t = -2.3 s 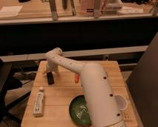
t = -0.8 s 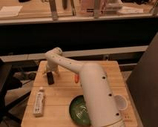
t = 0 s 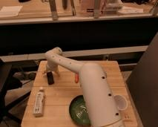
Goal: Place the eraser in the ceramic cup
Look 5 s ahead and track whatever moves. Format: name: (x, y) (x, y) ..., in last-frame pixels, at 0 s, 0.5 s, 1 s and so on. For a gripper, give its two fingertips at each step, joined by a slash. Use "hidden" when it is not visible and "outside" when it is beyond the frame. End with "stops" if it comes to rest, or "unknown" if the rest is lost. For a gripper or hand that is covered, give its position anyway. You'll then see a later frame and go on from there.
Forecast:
robot's right gripper: (58, 74)/(44, 74) (58, 74)/(44, 74) (58, 74)/(44, 74) (58, 74)/(44, 74) (58, 74)/(44, 74) (58, 74)/(44, 74) (58, 74)/(44, 74) (57, 74)/(46, 74) (53, 74)/(50, 74) (51, 74)/(49, 74) (53, 74)/(47, 74)

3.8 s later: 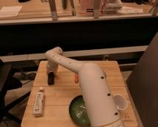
black eraser: (51, 78) (51, 78) (52, 77) (52, 77) (52, 77) (52, 76) (53, 76) (53, 75) (53, 75) stops
robot's right gripper: (55, 74)/(48, 74) (51, 74)/(50, 74) (53, 74)/(47, 74) (54, 74)/(46, 74) (54, 73)/(47, 73) (55, 73)/(47, 72) (55, 72)/(48, 71) (54, 71)/(51, 71) (53, 70)/(52, 70) (53, 70)/(52, 70) (58, 70)/(51, 70)

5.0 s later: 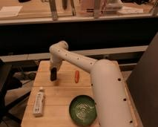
black eraser: (54, 74) (55, 75) (56, 75) (57, 76) (59, 76) stops
robot's right gripper: (58, 70)/(51, 70) (63, 70)/(49, 69) (63, 71)/(50, 69) (60, 71)/(52, 71) (63, 72)/(48, 71) (65, 73)/(50, 72) (63, 74)/(53, 73) (58, 74)/(57, 74) (59, 72)/(52, 72) (64, 72)/(49, 71) (65, 72)/(50, 71)

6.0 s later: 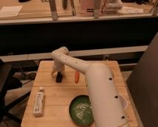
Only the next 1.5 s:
black eraser: (60, 76) (58, 77) (57, 76) (59, 73)
robot's right gripper: (64, 76)/(52, 74) (59, 75)/(56, 75) (58, 73)/(57, 73) (60, 70)/(58, 69)

